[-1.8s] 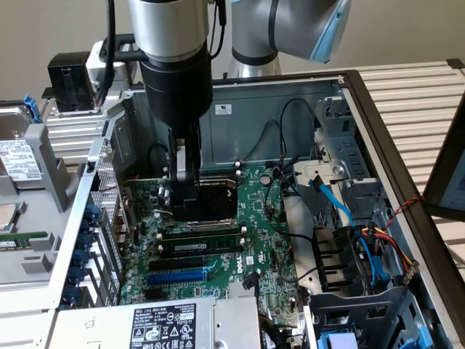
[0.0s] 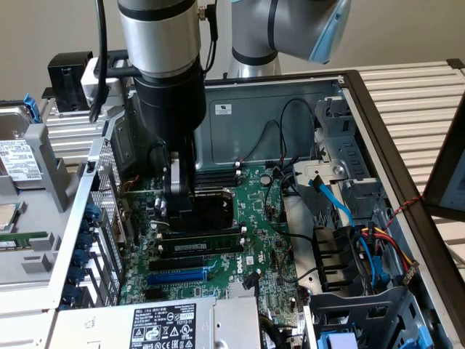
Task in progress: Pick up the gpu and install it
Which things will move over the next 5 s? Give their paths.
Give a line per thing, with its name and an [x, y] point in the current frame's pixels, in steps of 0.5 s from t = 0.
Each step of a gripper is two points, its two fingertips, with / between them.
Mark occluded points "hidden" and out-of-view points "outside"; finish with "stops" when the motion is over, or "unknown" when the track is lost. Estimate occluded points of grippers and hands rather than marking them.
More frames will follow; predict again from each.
black and green graphics card: [179, 211] [177, 216] [175, 222] [174, 229] [174, 235] [174, 238] [173, 239] [172, 240] [171, 241] stops
black robot gripper: [179, 213]/[180, 204] [178, 219]/[179, 209] [176, 225]/[177, 216] [175, 232]/[177, 222] [175, 238]/[177, 228] [175, 241]/[177, 232] [174, 243]/[175, 233] [173, 244]/[174, 234] [171, 245]/[173, 236] stops

